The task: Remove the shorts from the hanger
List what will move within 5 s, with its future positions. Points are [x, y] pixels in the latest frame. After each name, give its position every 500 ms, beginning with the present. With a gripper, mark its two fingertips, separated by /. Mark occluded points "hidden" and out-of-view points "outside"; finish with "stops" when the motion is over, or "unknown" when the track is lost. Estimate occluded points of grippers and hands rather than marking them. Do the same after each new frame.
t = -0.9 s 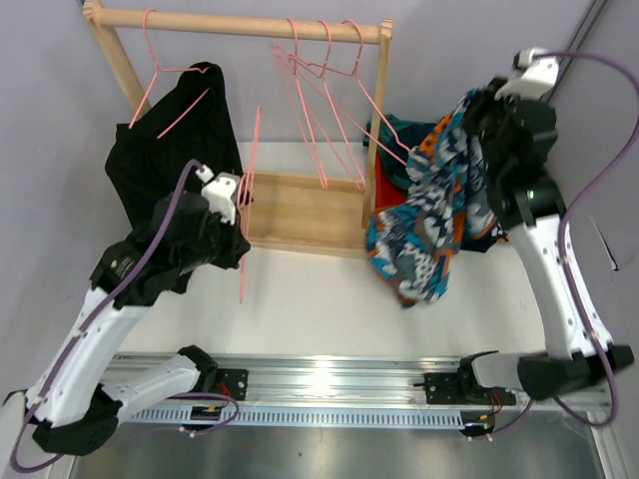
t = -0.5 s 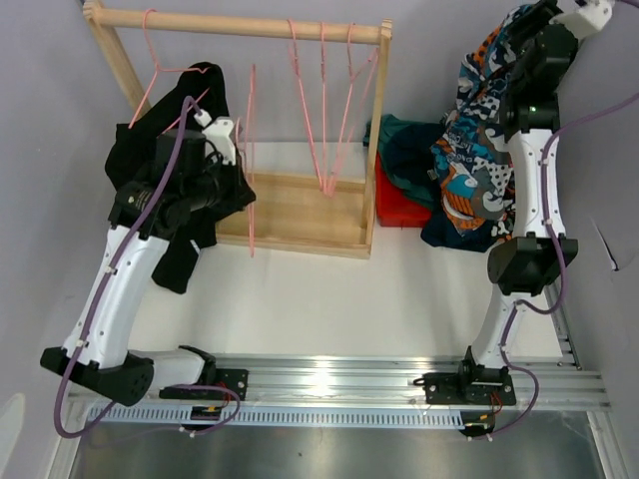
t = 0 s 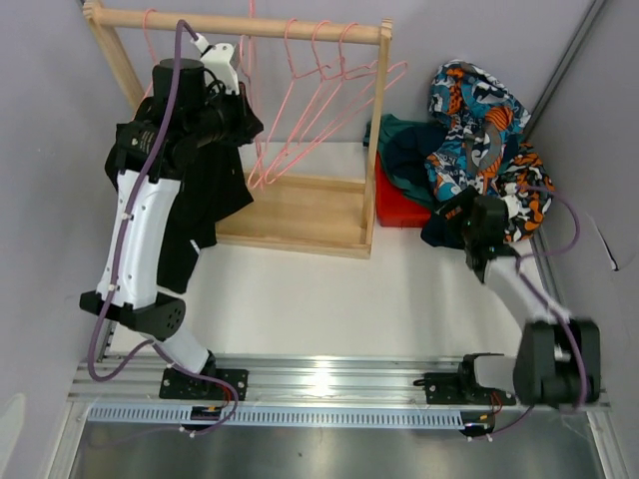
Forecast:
blue and orange patterned shorts: [476, 132] [476, 136] [476, 140] stops
black shorts: [180, 172] [180, 172] [180, 172] [180, 172] [180, 172] [183, 172] [191, 170] [199, 187] [216, 225] [252, 264] [272, 296]
pink hanger: [253, 88] [262, 93] [271, 98] stops
pink hanger: [165, 88] [165, 88] [165, 88] [165, 88] [165, 88] [166, 88] [172, 88] [174, 107] [192, 157] [242, 210] [272, 239]
robot's left gripper: [260, 126]/[260, 126] [258, 91]/[258, 91] [275, 114]/[275, 114] [230, 120]/[263, 119] [122, 105]/[161, 93] [142, 103]/[164, 95] [165, 99]/[165, 99] [185, 95]/[185, 95] [195, 196]/[195, 196] [249, 250]/[249, 250] [246, 252]/[246, 252]
robot's right gripper: [441, 203]/[458, 224] [429, 208]/[448, 221] [425, 219]/[445, 232] [426, 222]/[451, 236] [423, 231]/[449, 244] [422, 240]/[447, 252] [421, 241]/[447, 253] [421, 241]/[446, 253] [413, 232]/[439, 239] [400, 216]/[425, 205] [358, 229]/[380, 212]

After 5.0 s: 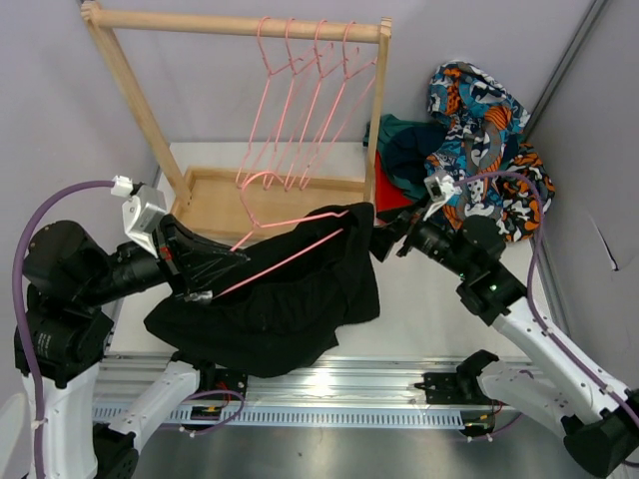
black shorts: [272, 296] [265, 295] [293, 288] [332, 276] [371, 255] [431, 176] [465, 133] [469, 141] stops
pink hanger: [273, 239] [270, 238] [269, 224] [259, 209] [203, 205] [185, 200] [210, 173] [226, 105] [245, 89] [244, 96] [246, 98]
robot's left gripper: [246, 252]/[246, 252] [247, 252]/[247, 252] [244, 249]/[244, 249] [243, 245]/[243, 245] [187, 215]/[187, 215] [181, 235]/[181, 235] [205, 195]/[205, 195] [221, 112]/[221, 112] [245, 80]/[245, 80] [241, 104]/[250, 104] [176, 148]/[221, 149]
robot's right gripper: [355, 230]/[377, 213] [351, 221]/[351, 221] [412, 200]/[412, 200] [426, 213]/[426, 213] [374, 232]/[374, 232] [509, 15]/[509, 15] [443, 162]/[465, 184] [423, 206]/[447, 218] [416, 235]/[440, 247] [412, 238]/[436, 249] [403, 235]/[429, 242]

